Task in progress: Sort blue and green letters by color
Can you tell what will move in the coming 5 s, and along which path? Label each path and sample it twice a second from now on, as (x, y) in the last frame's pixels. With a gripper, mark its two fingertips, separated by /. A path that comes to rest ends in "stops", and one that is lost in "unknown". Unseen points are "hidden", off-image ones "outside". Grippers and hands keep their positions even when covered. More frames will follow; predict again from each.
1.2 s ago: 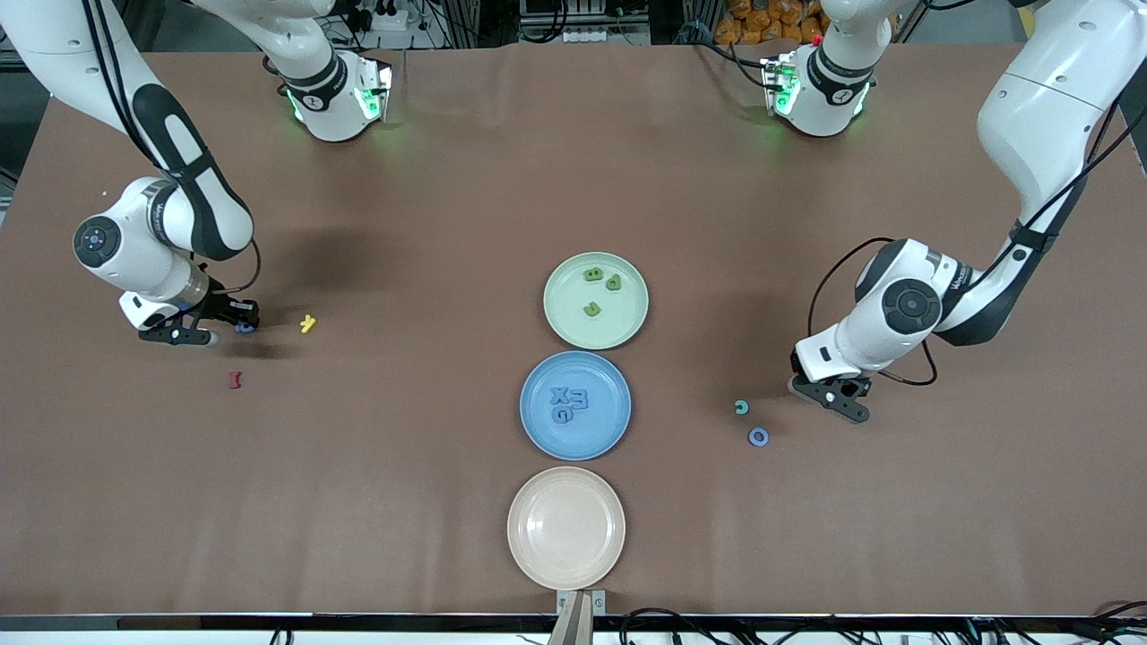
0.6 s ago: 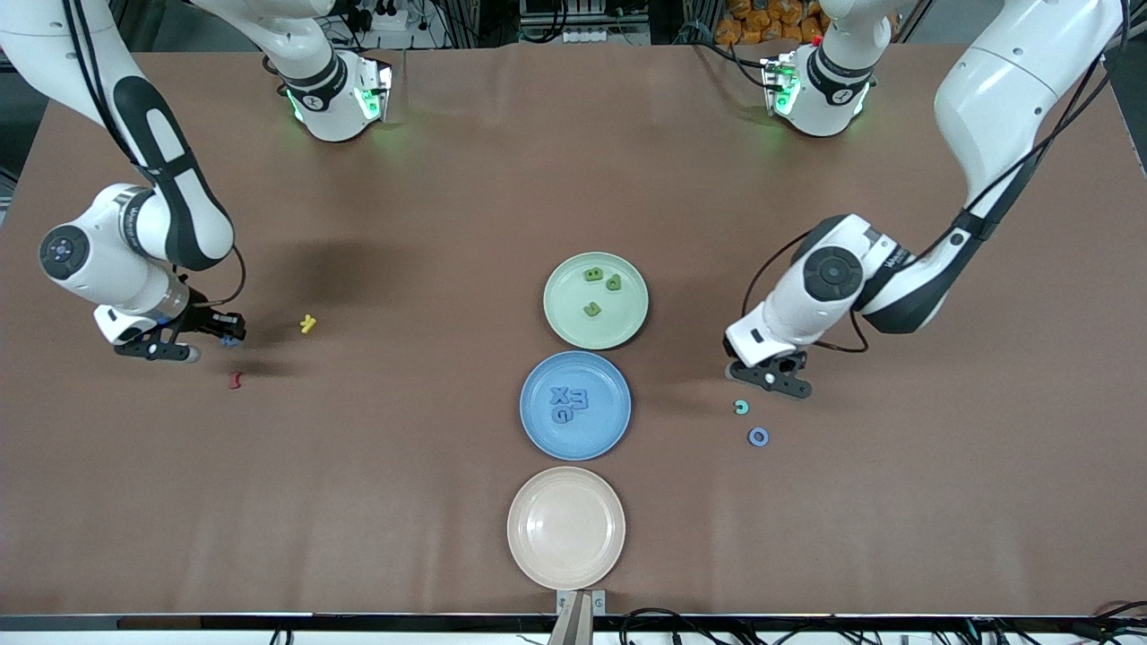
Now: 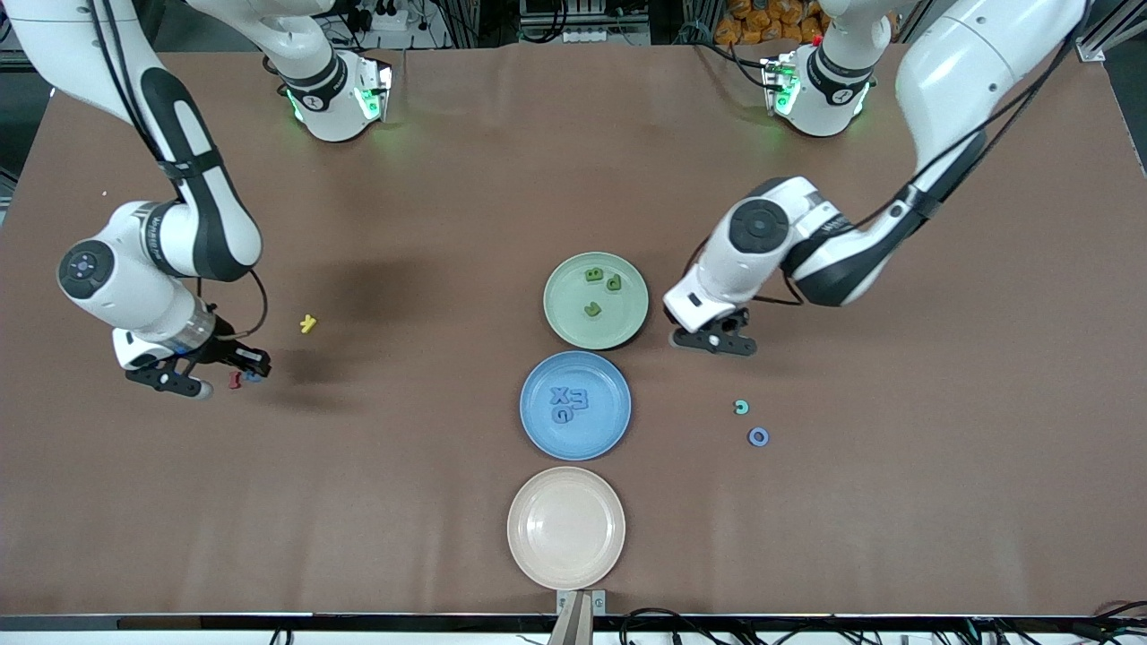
small blue letter: (249, 374) (319, 411) (418, 428) (487, 420) (537, 412) (559, 408) stops
robot's left gripper: (684, 329)/(702, 332) (631, 291)/(648, 293) (618, 285)/(648, 287) (627, 316)/(676, 314) (706, 396)/(757, 385) (794, 429)/(850, 421) (814, 411)/(872, 409) (826, 368)/(883, 370) (821, 308)/(873, 311) (832, 275)/(885, 277) (873, 303)/(937, 305)
robot's right gripper: (249, 368)/(265, 372) (315, 403)/(329, 410) (417, 421)/(432, 429) (489, 410)/(504, 417) (533, 406)/(549, 411) (536, 390)/(573, 404) (466, 418)/(507, 436) (375, 449)/(419, 463) (268, 462)/(315, 472) (186, 438)/(238, 444) (138, 353)/(197, 358)

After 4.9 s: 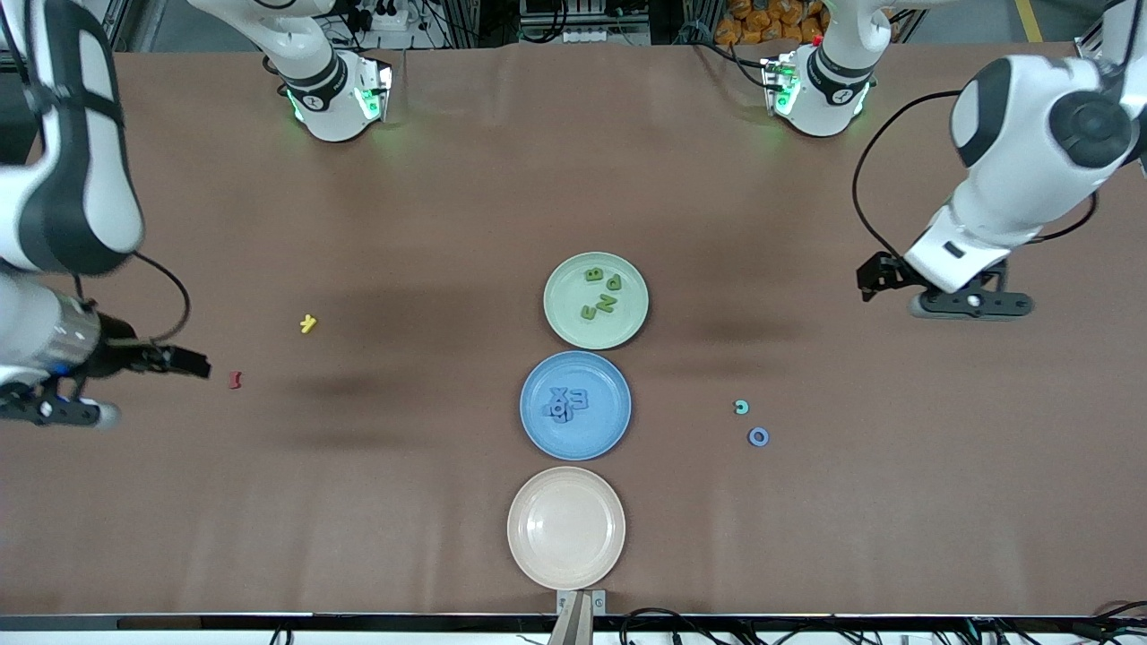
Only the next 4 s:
robot's left gripper: (868, 299)/(930, 301) (909, 300)/(979, 302) (975, 225)/(1059, 228) (990, 176)/(1077, 181) (991, 193)/(1076, 201) (990, 219)/(1073, 224) stops
robot's right gripper: (145, 363)/(203, 369) (94, 288)/(159, 293) (38, 250)/(109, 257) outside/(68, 249) outside/(69, 256) (16, 266)/(87, 276) (14, 266)/(85, 276) outside/(72, 275) (0, 265)/(73, 275)

